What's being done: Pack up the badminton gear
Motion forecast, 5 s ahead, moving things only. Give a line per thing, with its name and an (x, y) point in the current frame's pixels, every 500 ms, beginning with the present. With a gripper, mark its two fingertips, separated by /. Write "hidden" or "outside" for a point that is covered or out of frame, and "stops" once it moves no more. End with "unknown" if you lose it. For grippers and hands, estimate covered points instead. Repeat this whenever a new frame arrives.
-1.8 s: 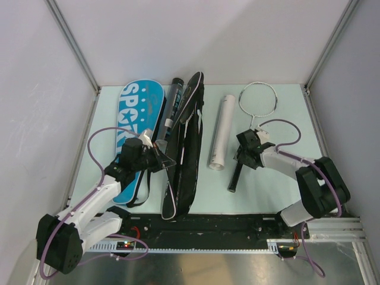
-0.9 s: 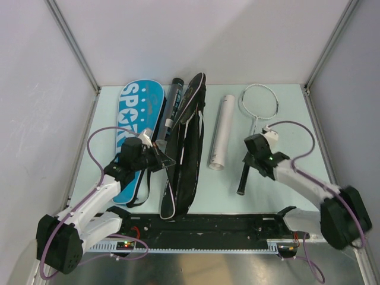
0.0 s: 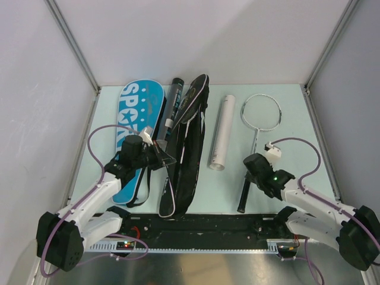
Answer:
white badminton racket: (255, 146) (256, 147) (257, 148) (258, 149) (246, 154) (233, 158) (219, 163) (213, 176) (213, 185) (216, 192) (206, 177)
robot's left gripper: (175, 160)/(175, 160) (175, 160)/(175, 160) (175, 159)/(175, 159) (174, 159)/(174, 159) (175, 159)/(175, 159) (175, 155)/(175, 155) (176, 153)/(176, 153) (176, 152)/(176, 152) (177, 146)/(177, 146) stops
robot's right gripper: (249, 172)/(252, 173) (242, 180)/(252, 185) (239, 184)/(249, 188) (245, 186)/(245, 186) (246, 172)/(248, 174) (239, 185)/(242, 186) (231, 218)/(235, 217) (226, 233)/(231, 232) (233, 247)/(237, 245) (235, 250)/(240, 249) (215, 229)/(219, 228)

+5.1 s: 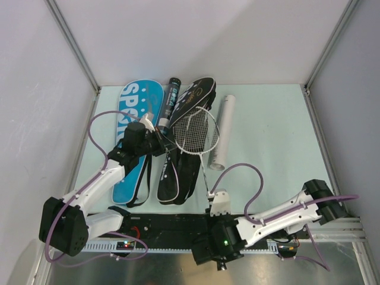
white badminton racket: (204, 172) (197, 147) (191, 140) (186, 138) (185, 141) (185, 142) (186, 142) (185, 140) (185, 138) stops
blue racket bag: (137, 135) (137, 135) (132, 136) (126, 136) stops
black shuttlecock tube: (167, 111) (167, 111) (161, 110) (153, 109) stops
robot's left gripper: (176, 145)/(176, 145) (179, 147)/(179, 147) (182, 147)/(182, 147) (180, 147)/(180, 147) (182, 152)/(182, 152) (183, 153)/(183, 153) (183, 154)/(183, 154) (181, 152)/(181, 152) (181, 150)/(181, 150) (180, 164)/(185, 160) (176, 177)/(184, 175)
robot's right gripper: (212, 223)/(217, 222) (199, 179)/(203, 178) (192, 159)/(196, 158) (185, 158)/(189, 157) (182, 171)/(190, 169) (187, 177)/(196, 175) (183, 179)/(187, 178) (177, 176)/(181, 176) (178, 173)/(181, 174) (184, 168)/(188, 169) (183, 167)/(187, 168)

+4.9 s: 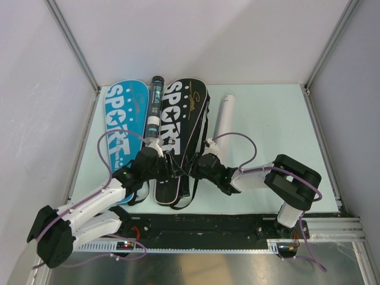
white badminton racket: (186, 135) (186, 135) (185, 138) (185, 141) (185, 142) (185, 143) hidden hidden hidden hidden hidden
robot's left gripper: (175, 174)/(183, 172) (175, 181)/(179, 180) (177, 178)/(177, 178) (177, 178)/(177, 178) (177, 179)/(177, 179) (178, 180)/(178, 180) (180, 182)/(180, 182) (180, 179)/(180, 179) (178, 180)/(181, 179) (176, 182)/(182, 180) (173, 186)/(179, 185)
robot's right gripper: (183, 167)/(187, 168) (182, 167)/(187, 168) (178, 173)/(186, 174) (182, 177)/(189, 178) (185, 180)/(193, 181) (183, 187)/(186, 187) (179, 181)/(181, 182) (176, 178)/(177, 179) stops

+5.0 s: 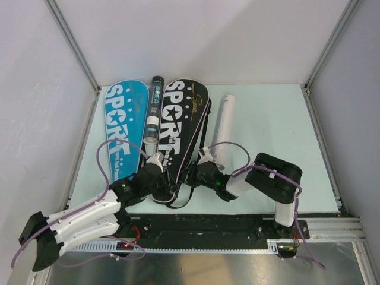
black racket bag: (180, 135) (180, 135) (180, 135) (180, 134) (181, 134) (181, 135) (181, 136) (181, 136) (181, 136) (184, 136) (194, 129)
robot's left gripper: (172, 187)/(178, 187) (168, 189)/(175, 189) (170, 187)/(175, 188) (174, 185)/(174, 185) (174, 187)/(174, 187) (176, 186)/(176, 186) (176, 189)/(176, 189) (177, 189)/(177, 189) (177, 189)/(177, 189) (175, 184)/(182, 184) (147, 131)/(160, 127)
robot's right gripper: (176, 176)/(178, 177) (176, 176)/(178, 177) (176, 176)/(178, 177) (175, 174)/(177, 174) (171, 174)/(175, 175) (176, 168)/(185, 171) (178, 152)/(190, 155) (182, 154)/(195, 158) (177, 156)/(189, 159) (184, 155)/(184, 155) (198, 149)/(198, 149)

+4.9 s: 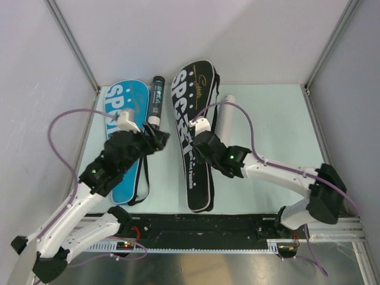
black racket bag: (197, 130) (187, 133) (193, 156) (193, 163) (196, 165) (198, 169) (200, 178) (201, 182) (203, 182) (210, 178) (213, 179)
robot's left gripper: (156, 137)/(168, 134) (110, 120)/(124, 109) (107, 137)/(116, 121) (110, 150)/(117, 132) (116, 158)/(121, 144) (118, 159)/(123, 146) (123, 155)/(123, 155) (125, 155)/(125, 155) (126, 153)/(126, 153) (127, 153)/(127, 153) (129, 153)/(129, 153)
robot's right gripper: (197, 149)/(197, 149) (215, 153)/(215, 153) (227, 161)/(227, 161) (228, 167)/(228, 167) (230, 168)/(230, 168) (233, 170)/(233, 170) (224, 184)/(229, 174) (205, 172)/(213, 158) (197, 181)/(202, 169) (203, 172)/(203, 172) (205, 167)/(207, 164)

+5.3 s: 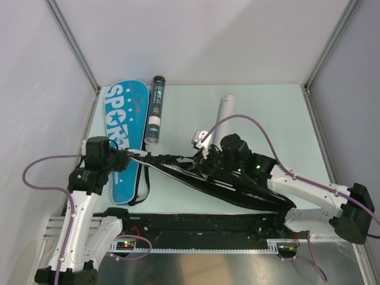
robot's right gripper: (189, 168)/(193, 157) (169, 160)/(172, 152) (162, 166)/(162, 164) (162, 157)/(162, 157) (153, 146)/(153, 146) (158, 159)/(165, 151) (158, 161)/(163, 157) (152, 170)/(156, 166) (150, 172)/(153, 168) (151, 171)/(151, 171) (161, 170)/(161, 170)

